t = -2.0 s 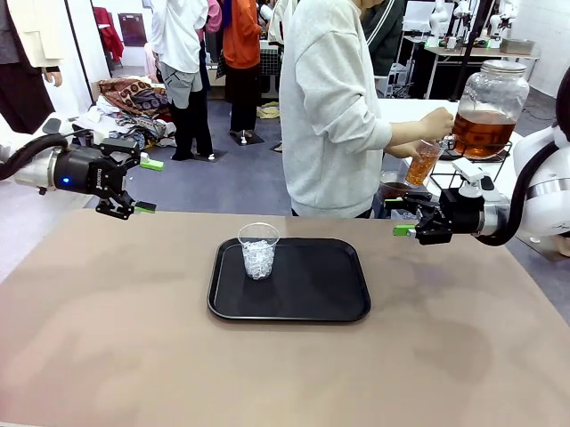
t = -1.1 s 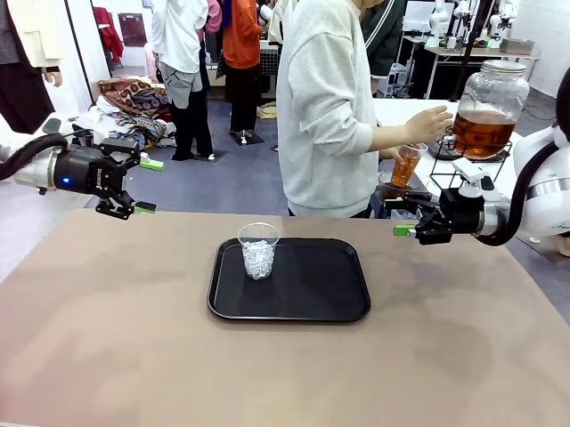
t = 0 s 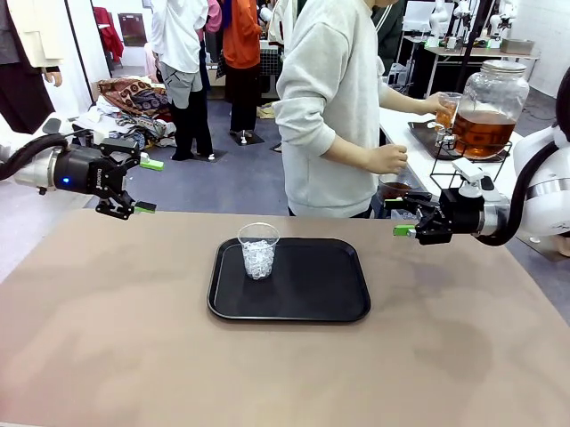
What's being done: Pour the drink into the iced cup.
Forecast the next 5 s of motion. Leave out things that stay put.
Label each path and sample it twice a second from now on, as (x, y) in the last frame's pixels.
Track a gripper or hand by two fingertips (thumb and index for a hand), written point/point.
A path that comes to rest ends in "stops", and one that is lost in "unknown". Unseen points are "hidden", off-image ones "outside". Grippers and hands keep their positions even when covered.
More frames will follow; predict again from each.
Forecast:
hand on the left: (402, 148)/(406, 149) (398, 151)/(402, 154) (395, 152)/(398, 155) (380, 162)/(384, 166) (354, 167)/(360, 171) (313, 173)/(320, 177) (301, 182)/(308, 187) (274, 202)/(272, 207) (257, 211)/(251, 219) (251, 210)/(245, 218) (243, 210)/(237, 218)
hand on the right: (447, 109)/(450, 97) (452, 117)/(454, 103) (452, 117)/(454, 104) (421, 104)/(431, 120) (395, 158)/(400, 149) (381, 165)/(388, 156) (372, 172)/(381, 165) (358, 198)/(366, 198) (346, 211)/(351, 214) (317, 189)/(304, 195) (289, 195)/(271, 210)

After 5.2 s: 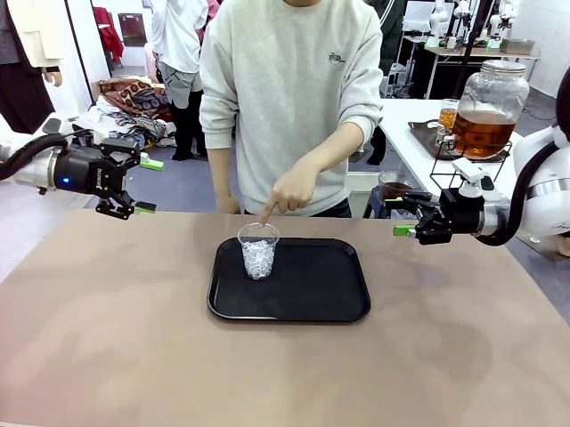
robot's left gripper: (162, 169)/(156, 207) (162, 169)/(156, 207) (162, 169)/(156, 207) (163, 174)/(160, 198) (161, 187)/(162, 200) (162, 190)/(164, 199) (175, 220)/(181, 209) (186, 228)/(189, 213) (185, 229)/(189, 212) (194, 246)/(200, 223) (202, 250)/(207, 227)

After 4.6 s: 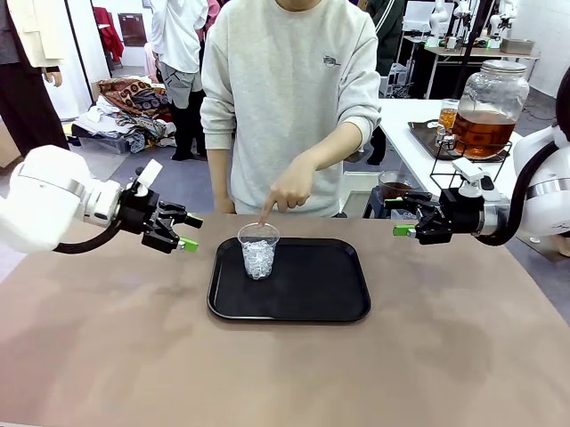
hand on the right: (276, 205)/(261, 224) (277, 205)/(261, 225) (278, 205)/(262, 225) (279, 205)/(263, 225) (279, 206)/(263, 225) (291, 194)/(282, 208) (304, 183)/(301, 190) (321, 192)/(322, 198) (341, 214)/(346, 222) stops
robot's left gripper: (197, 248)/(202, 225) (202, 250)/(207, 228) (201, 250)/(206, 228) (210, 254)/(215, 230) (225, 257)/(228, 233) (231, 258)/(234, 234) (234, 260)/(238, 236) (237, 260)/(241, 237) (241, 262)/(245, 239) (245, 263)/(250, 240) (253, 263)/(257, 240)

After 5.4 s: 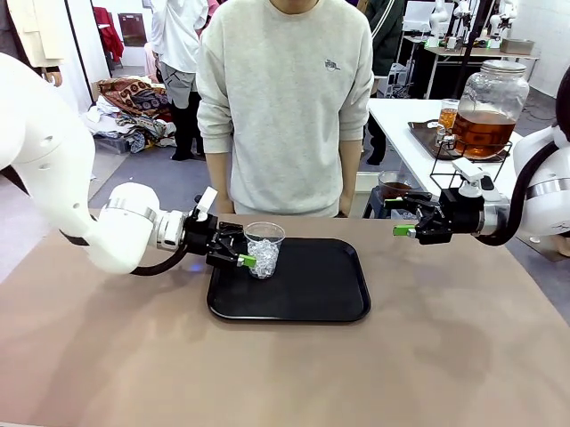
clear plastic cup of ice: (264, 249) (264, 252) (264, 252) (264, 252) (265, 252) (266, 249) (266, 227) (266, 193) (266, 183) stops
hand on the left: (234, 213)/(229, 221) (236, 213)/(231, 221) (236, 213)/(231, 222) (234, 213)/(229, 222) (233, 213)/(227, 222) (233, 213)/(228, 222) (234, 213)/(229, 221) (235, 211)/(230, 219) (243, 211)/(236, 218) (253, 208)/(247, 215) (288, 139)/(273, 134)
robot's left gripper: (256, 263)/(260, 241) (260, 266)/(264, 244) (261, 267)/(265, 244) (265, 270)/(269, 247) (267, 270)/(271, 249) (271, 266)/(273, 252) (272, 243)/(273, 229) (273, 204)/(272, 192) (274, 195)/(272, 183) stops

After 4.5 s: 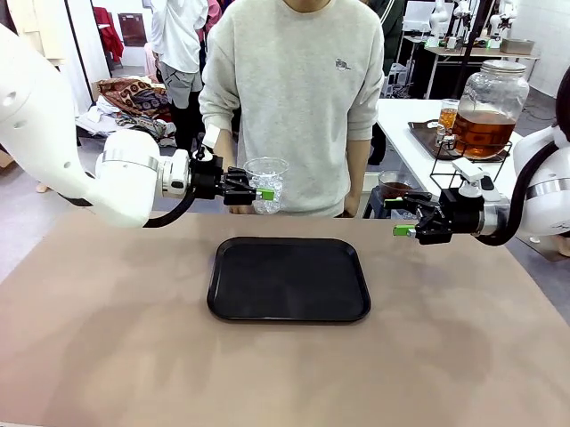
hand on the left: (253, 208)/(247, 215) (288, 139)/(273, 134) (290, 158)/(264, 156) (287, 166)/(255, 174) (288, 167)/(255, 176) (287, 167)/(255, 176) stops
hand on the right: (345, 213)/(348, 220) (345, 211)/(348, 216) (342, 208)/(344, 212) (339, 206)/(343, 211) (338, 205)/(341, 210) (343, 207)/(346, 213) (349, 208)/(352, 214) (355, 209)/(358, 214) stops
robot's left gripper: (274, 196)/(272, 184) (274, 196)/(272, 184) (274, 196)/(272, 184) (274, 195)/(272, 184) (274, 195)/(272, 184) (274, 195)/(272, 184) (274, 195)/(272, 184) (274, 195)/(272, 184) (265, 198)/(264, 179) (234, 208)/(234, 188) (200, 220)/(202, 196)

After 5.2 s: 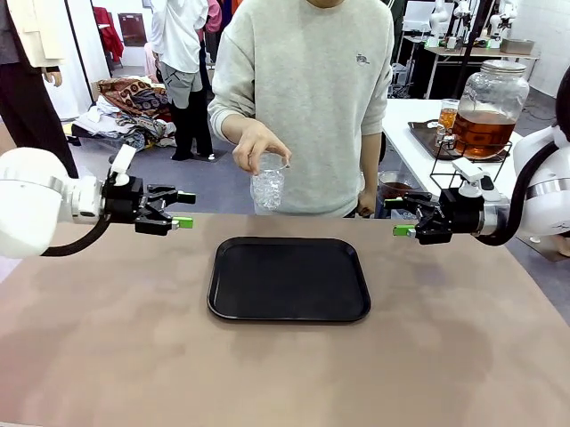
clear plastic cup of ice: (268, 181) (269, 181) (289, 174) (312, 168) (346, 160) (378, 148) (393, 145) (402, 153) (420, 158) (429, 160) (430, 160)
hand on the left: (289, 163)/(256, 173) (289, 164)/(256, 173) (306, 155)/(283, 166) (324, 149)/(315, 162) (355, 144)/(357, 156) (393, 133)/(395, 139) (408, 127)/(414, 131) (415, 133)/(422, 139) (436, 123)/(442, 128) (446, 114)/(452, 117) (449, 112)/(454, 116)
hand on the right: (358, 211)/(362, 216) (360, 210)/(363, 215) (352, 207)/(356, 213) (343, 202)/(348, 206) (341, 178)/(349, 179) (361, 148)/(370, 143) (383, 145)/(394, 139) (395, 150)/(407, 145) (415, 158)/(425, 150) (424, 162)/(435, 153) (426, 163)/(436, 152)

